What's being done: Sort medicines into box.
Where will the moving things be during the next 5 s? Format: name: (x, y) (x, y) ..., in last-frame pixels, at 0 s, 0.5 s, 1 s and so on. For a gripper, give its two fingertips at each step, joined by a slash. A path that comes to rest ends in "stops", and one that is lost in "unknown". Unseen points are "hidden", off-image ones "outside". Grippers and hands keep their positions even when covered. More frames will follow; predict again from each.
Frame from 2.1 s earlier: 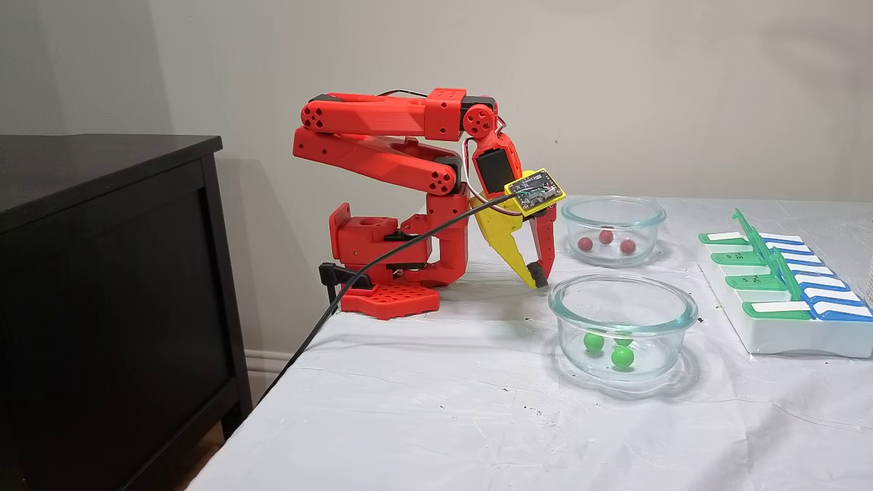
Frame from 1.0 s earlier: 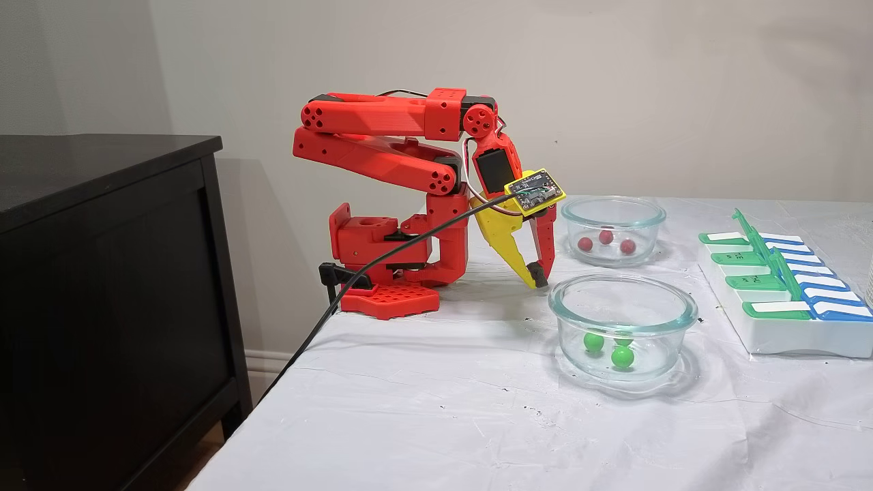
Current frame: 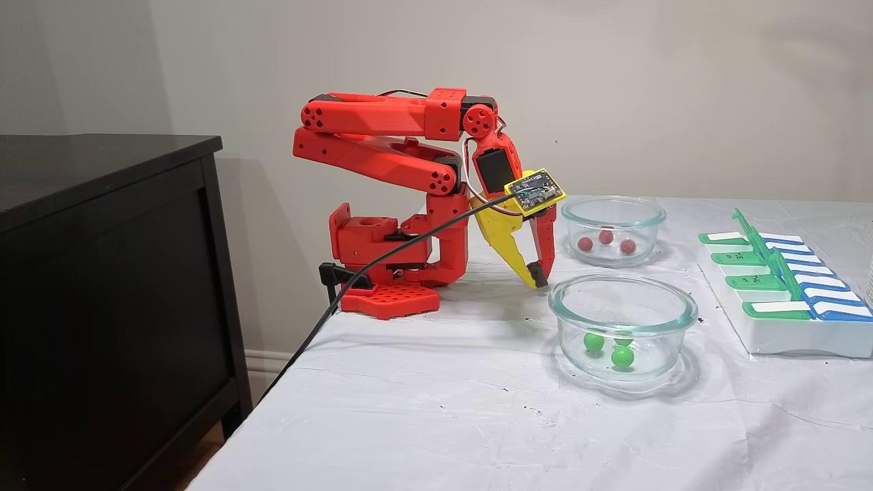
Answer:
red and yellow gripper: (533, 288)/(542, 285) (533, 288)/(542, 285) (533, 288)/(542, 285) (533, 288)/(542, 285) (546, 261)/(554, 258) (567, 217)/(575, 212) (588, 175)/(597, 167) (597, 157)/(606, 150) (589, 173)/(597, 168) (606, 184)/(614, 179) (601, 190)/(614, 183)

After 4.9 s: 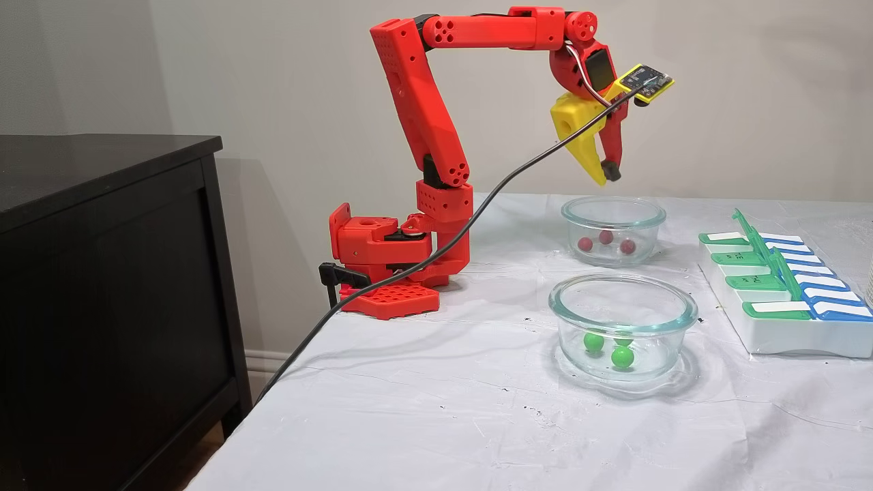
red ball: (606, 237) (606, 237) (606, 237) (606, 237) (606, 237) (606, 237) (605, 237) (602, 237) (600, 235) (598, 234) (631, 187)
red and yellow gripper: (603, 185)/(614, 179) (593, 210)/(614, 200) (592, 221)/(617, 214) (593, 228)/(619, 222) (592, 228)/(618, 222) (595, 229)/(618, 225) (591, 237)/(614, 233) (590, 238)/(612, 235) (588, 237)/(609, 234) (587, 236)/(605, 232) (621, 192)/(639, 186)

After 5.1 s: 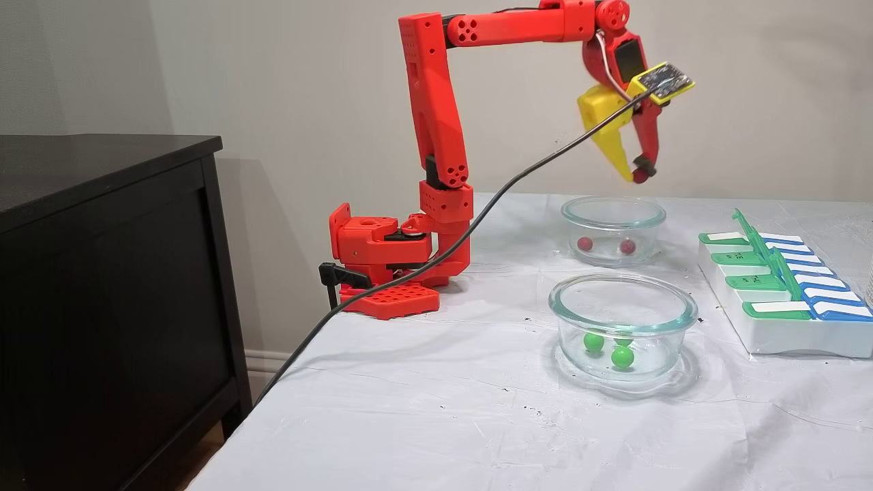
red ball: (640, 176) (686, 185) (696, 222) (719, 232) hidden hidden hidden hidden hidden hidden hidden
red and yellow gripper: (630, 181)/(648, 175) (677, 192)/(696, 180) (685, 229)/(705, 218) (709, 240)/(730, 228) (711, 245)/(734, 232) (685, 226)/(709, 214) (646, 213)/(664, 205) (609, 220)/(631, 214) (580, 229)/(605, 225) (582, 243)/(605, 240) (579, 238)/(602, 235)

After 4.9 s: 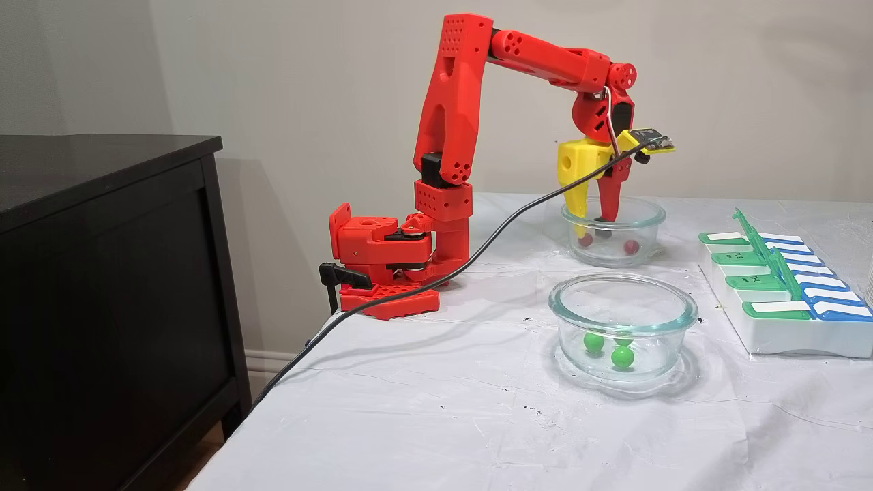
red ball: (585, 240) (584, 241) (583, 241) (584, 241) (585, 238) (636, 206) (689, 207) (713, 228) (723, 245) (733, 263) hidden
red ball: (632, 247) (614, 244) (598, 242) (587, 246) stops
red and yellow gripper: (580, 237)/(603, 235) (576, 242)/(600, 238) (573, 246)/(596, 242) (573, 246)/(591, 243) (574, 240)/(591, 239) (625, 210)/(643, 209) (678, 212)/(699, 209) (702, 234)/(724, 230) (711, 251)/(734, 248) (721, 268)/(744, 265) (713, 268)/(749, 264)

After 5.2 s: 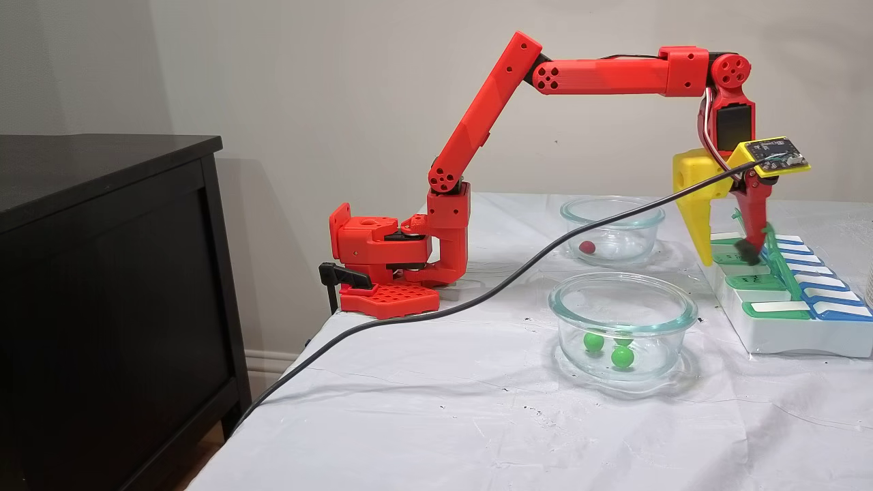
red and yellow gripper: (708, 266)/(750, 262) (668, 228)/(688, 225) (626, 213)/(637, 211) (588, 215)/(603, 214) (577, 217)/(605, 218) (585, 205)/(614, 205) (589, 212)/(618, 212) (585, 224)/(614, 222) (584, 241)/(611, 240) (584, 247)/(611, 245) (587, 251)/(612, 248)

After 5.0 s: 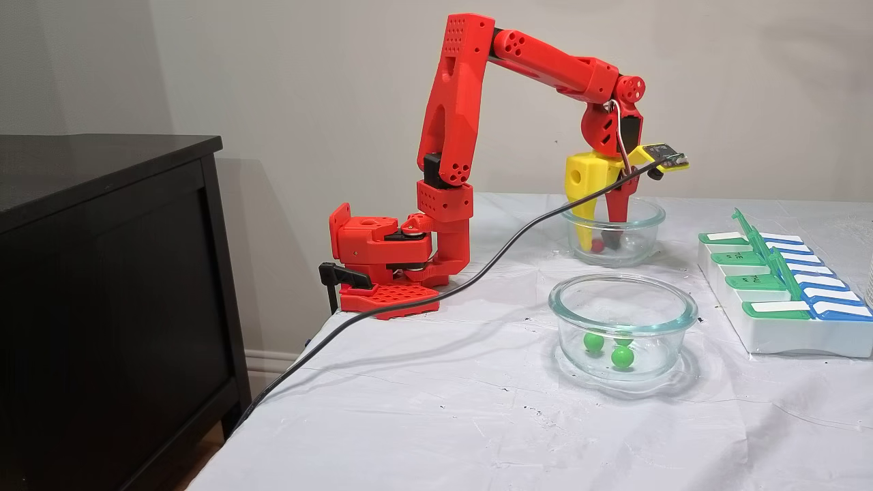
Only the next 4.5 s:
red and yellow gripper: (587, 251)/(612, 248) (587, 251)/(604, 248) (585, 252)/(597, 250) (596, 244)/(626, 240) (589, 225)/(622, 222) (578, 225)/(611, 225) (580, 242)/(611, 241) (576, 237)/(606, 239) (574, 241)/(602, 244) (575, 241)/(599, 245)

